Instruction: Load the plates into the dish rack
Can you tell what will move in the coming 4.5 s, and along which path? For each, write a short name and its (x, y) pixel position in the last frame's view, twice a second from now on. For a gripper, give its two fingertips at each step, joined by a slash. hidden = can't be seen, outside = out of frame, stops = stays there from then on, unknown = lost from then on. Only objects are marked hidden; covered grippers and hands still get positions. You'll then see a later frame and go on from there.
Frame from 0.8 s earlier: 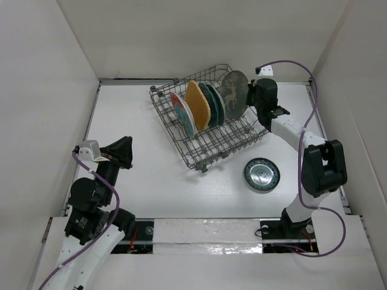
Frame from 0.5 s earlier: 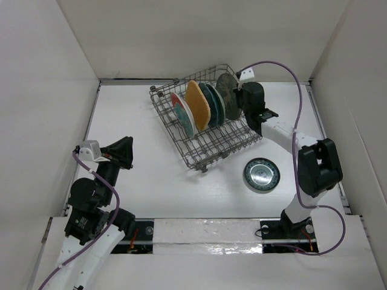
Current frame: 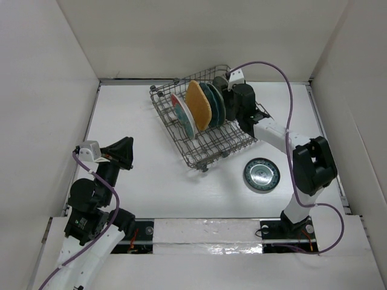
small blue patterned plate: (262, 174) (262, 174) (261, 174) (255, 166) (262, 148) (266, 112) (250, 91) (240, 92) hidden (236, 98)
robot's left gripper: (128, 137)/(131, 137) (127, 139)/(131, 139) (128, 142)/(133, 143) (125, 144)/(129, 145) (124, 144)/(129, 145) (131, 140)/(136, 141) (139, 135)/(144, 136) (138, 134)/(143, 134) (137, 134)/(145, 134) (134, 133)/(143, 134)
robot's right gripper: (228, 93)/(237, 90) (277, 111)/(277, 111) (275, 164)/(282, 173) (267, 169)/(267, 170) (277, 159)/(277, 159) (285, 115)/(285, 115) (264, 89)/(264, 89) (249, 90)/(249, 90) (240, 96)/(250, 95) (265, 92)/(287, 99)

